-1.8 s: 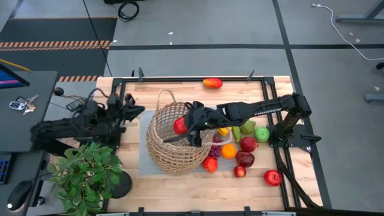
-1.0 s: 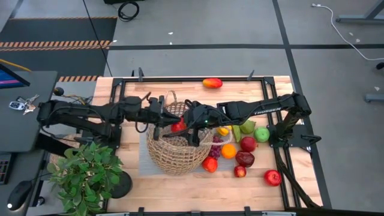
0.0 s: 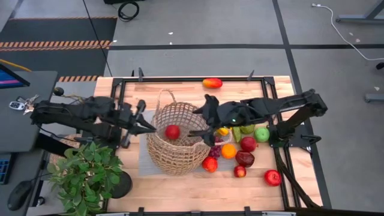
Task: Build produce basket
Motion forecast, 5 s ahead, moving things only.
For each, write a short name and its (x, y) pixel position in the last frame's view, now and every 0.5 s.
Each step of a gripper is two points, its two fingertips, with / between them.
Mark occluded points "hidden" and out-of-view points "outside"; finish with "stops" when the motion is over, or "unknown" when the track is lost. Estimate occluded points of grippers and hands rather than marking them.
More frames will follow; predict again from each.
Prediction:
red apple: (173, 132) (163, 135) (170, 132) stops
orange-red pomegranate: (209, 164) (209, 164) (209, 164) (209, 164) (209, 164) (210, 164) (211, 163) (206, 167) (196, 180) (192, 162) (187, 144)
left gripper: (157, 130)/(156, 131) (144, 140)/(143, 142) (142, 139)/(141, 141) (144, 141)/(143, 142) (146, 142)/(145, 144) stops
right gripper: (193, 112)/(188, 133) (211, 129)/(204, 143) (211, 161)/(204, 181) (214, 159)/(206, 176) (217, 157)/(208, 172) (218, 157)/(208, 170) (217, 158)/(207, 169) (212, 161)/(203, 174) (197, 171)/(193, 188) (192, 154)/(191, 170) (187, 137)/(189, 152)

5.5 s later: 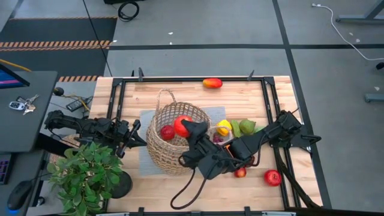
orange-red pomegranate: (183, 125) (182, 119) (181, 115) (181, 122) (181, 130) (183, 132) (184, 129) (182, 128) (180, 131) stops
right gripper: (181, 121)/(187, 134) (182, 113)/(183, 127) (182, 109)/(179, 122) (184, 115)/(179, 129) (182, 122)/(179, 136) (185, 119)/(182, 135) (198, 104)/(194, 120) (212, 87)/(207, 103) (222, 73)/(216, 88) (216, 74)/(213, 87) (213, 75)/(212, 88)

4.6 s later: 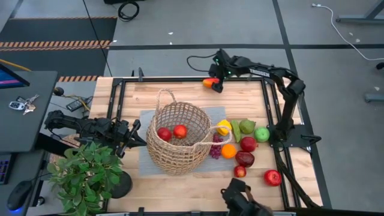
red-yellow mango: (212, 83) (212, 83) (212, 83) (210, 82) (207, 82) (205, 81) (198, 87) (190, 98) (189, 108) (186, 117) (183, 122)
right gripper: (215, 74)/(212, 88) (212, 76)/(212, 88) (211, 76)/(212, 88) (211, 77)/(211, 88) (212, 77)/(209, 89) (213, 77)/(208, 89) (208, 84)/(201, 96) (198, 95)/(192, 108) (197, 102)/(192, 117) (194, 111)/(191, 125) (191, 117)/(189, 130)

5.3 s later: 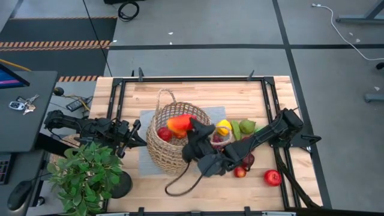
red-yellow mango: (182, 124) (178, 125) (174, 129) (172, 140) (176, 123) (175, 127) (177, 132) (175, 147) (176, 150) (177, 150) (181, 148)
right gripper: (190, 118)/(188, 131) (187, 119)/(185, 132) (183, 122)/(183, 137) (180, 131)/(180, 147) (184, 117)/(182, 130) (182, 120)/(180, 133) (182, 124)/(181, 138) (183, 115)/(181, 132) (204, 107)/(201, 123) (221, 113)/(218, 128) (229, 112)/(222, 126)

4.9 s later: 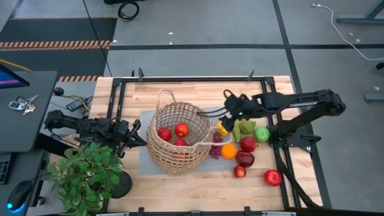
yellow bell pepper: (224, 127) (224, 127) (224, 127) (224, 127) (224, 127) (224, 127) (224, 125) (225, 120) (227, 112) (223, 104) (215, 105)
right gripper: (227, 113)/(220, 126) (236, 110)/(229, 124) (232, 120)/(226, 136) (232, 123)/(227, 140) (230, 123)/(224, 138) (228, 118)/(220, 132) (229, 118)/(220, 131) (231, 114)/(221, 126) (234, 106)/(221, 117) (232, 98)/(218, 111) (222, 98)/(211, 113)

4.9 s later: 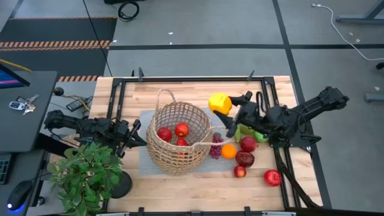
yellow bell pepper: (220, 104) (202, 108) (195, 108) (184, 106) (179, 113) (174, 119) (171, 127) stops
right gripper: (228, 97)/(214, 111) (202, 100)/(203, 119) (193, 102)/(200, 118) (183, 99)/(188, 116) (179, 105)/(182, 122) (175, 111)/(175, 128) (171, 104)/(169, 121) (202, 78)/(189, 89) (208, 72)/(197, 84) (220, 81)/(212, 97) (233, 91)/(227, 109)

